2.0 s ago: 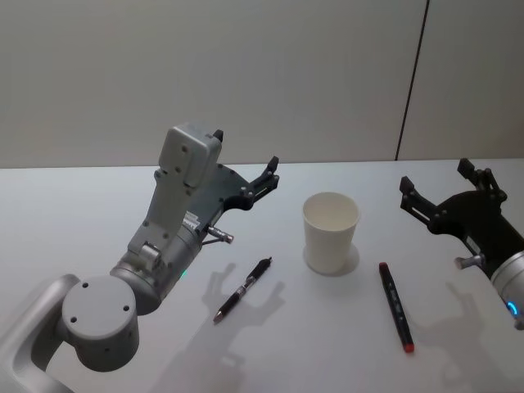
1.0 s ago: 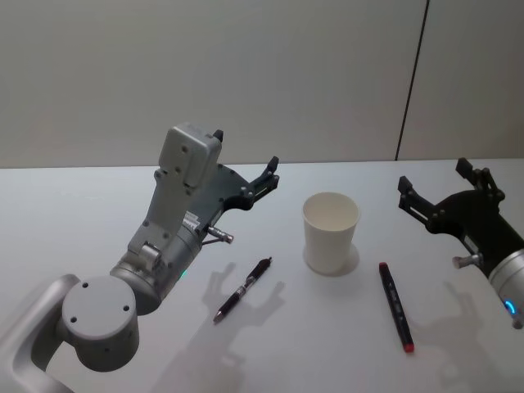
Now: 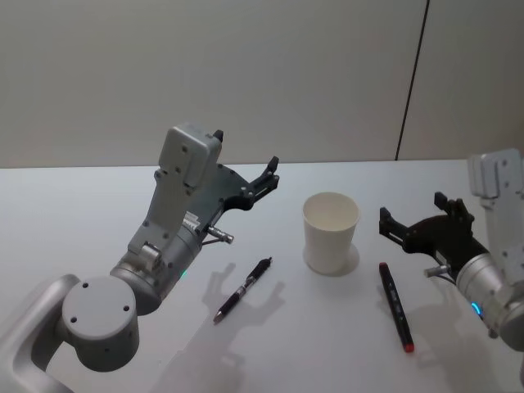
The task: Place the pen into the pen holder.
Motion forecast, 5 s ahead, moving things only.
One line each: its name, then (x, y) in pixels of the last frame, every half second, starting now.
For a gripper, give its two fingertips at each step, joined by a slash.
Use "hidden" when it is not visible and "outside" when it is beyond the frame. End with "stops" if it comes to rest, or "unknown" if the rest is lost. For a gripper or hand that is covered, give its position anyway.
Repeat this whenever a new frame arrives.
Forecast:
black marker with red ends: (396, 307) (396, 307) (396, 307) (396, 307) (396, 307) (396, 307) (396, 307) (396, 295) (399, 263) (403, 223) (389, 191)
robot's right gripper: (381, 212)/(433, 197) (380, 234)/(432, 223) (380, 259)/(432, 249) (380, 282)/(432, 274) (378, 294)/(425, 286) (385, 301)/(408, 297) (388, 303)/(397, 301) (384, 291)/(394, 289) (389, 255)/(400, 254) (395, 216)/(406, 214) (388, 174)/(400, 171)

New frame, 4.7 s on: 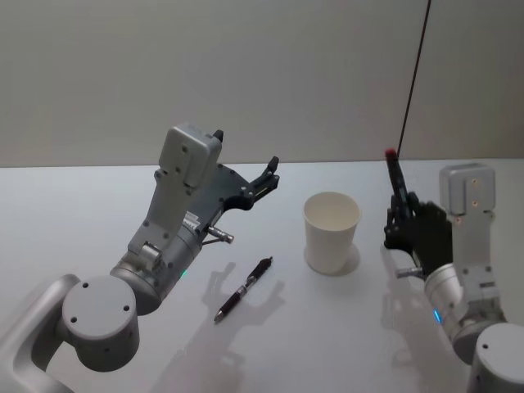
black marker with red ends: (404, 207) (379, 179) (354, 152) (333, 140) (323, 152) (320, 168) (318, 199) (320, 233) stops
robot's right gripper: (395, 200)/(406, 198) (379, 157)/(390, 154) (345, 129)/(356, 124) (320, 132)/(330, 127) (312, 148)/(321, 144) (311, 156)/(320, 152) (303, 162)/(325, 151) (296, 166)/(338, 147) (310, 158)/(359, 138) (364, 149)/(418, 137) (403, 157)/(461, 150)

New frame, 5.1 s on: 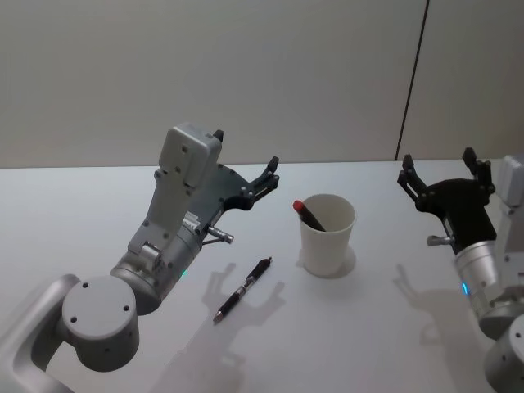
robot's left gripper: (217, 138)/(270, 165) (217, 138)/(270, 165) (217, 148)/(269, 172) (214, 180)/(263, 199) (211, 216)/(257, 230) (213, 246)/(256, 261) (211, 268)/(252, 285) (204, 286)/(245, 305) (200, 294)/(237, 312) (202, 298)/(229, 312) (212, 299)/(230, 309)
robot's right gripper: (406, 159)/(464, 152) (414, 165)/(473, 159) stops

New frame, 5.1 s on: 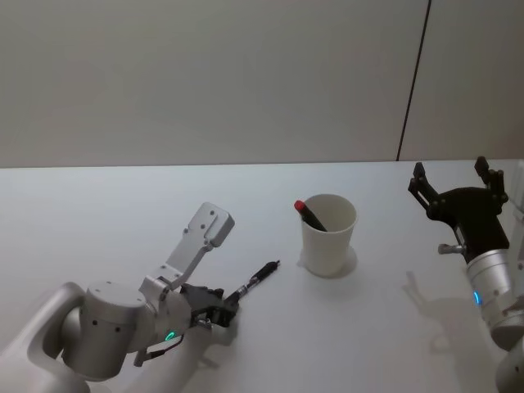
black ballpoint pen: (246, 288) (245, 282) (234, 260) (218, 233) (202, 198) (203, 171) (214, 160) (229, 160) (236, 160) stops
robot's left gripper: (216, 300)/(230, 307) (223, 300)/(229, 303) (216, 283)/(222, 287) (196, 253)/(203, 256) (178, 223)/(185, 227) (178, 196)/(185, 201) (188, 184)/(194, 190) (200, 184)/(206, 191) (206, 185)/(210, 192) stops
robot's right gripper: (417, 167)/(476, 161) (417, 167)/(476, 161) (417, 167)/(476, 161) (417, 167)/(476, 161) (417, 167)/(476, 161) (417, 167)/(476, 161) (417, 167)/(476, 161) (417, 167)/(476, 161) (417, 167)/(476, 161) (415, 167)/(473, 161) (393, 167)/(450, 154)

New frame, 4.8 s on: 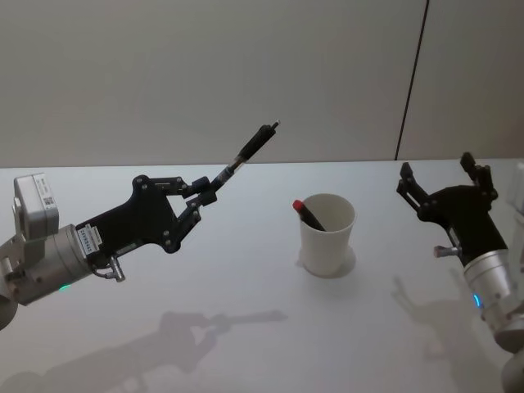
robot's right gripper: (404, 167)/(462, 157) (377, 169)/(432, 151) (344, 171)/(393, 145) (303, 170)/(344, 140) (275, 170)/(308, 138) (262, 166)/(292, 136) (245, 159)/(276, 133) (235, 152)/(259, 132) (236, 144)/(245, 137) (236, 140)/(242, 136) (238, 135)/(244, 131)

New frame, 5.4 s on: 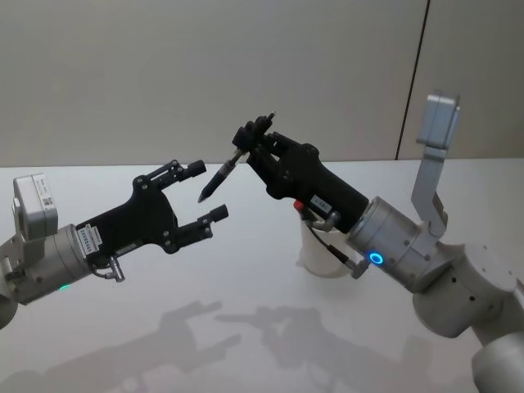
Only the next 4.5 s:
black ballpoint pen: (237, 157) (245, 153) (270, 152) (303, 152) (337, 153) (345, 169) (337, 195) (333, 215) (335, 224) (337, 233)
robot's right gripper: (239, 133)/(245, 129) (245, 130)/(251, 126) (265, 126)/(272, 121) (298, 120)/(306, 116) (331, 125)/(340, 121) (347, 146)/(356, 142) (330, 158)/(338, 154) (312, 160)/(338, 149) (300, 165)/(349, 142) (299, 164)/(350, 142)

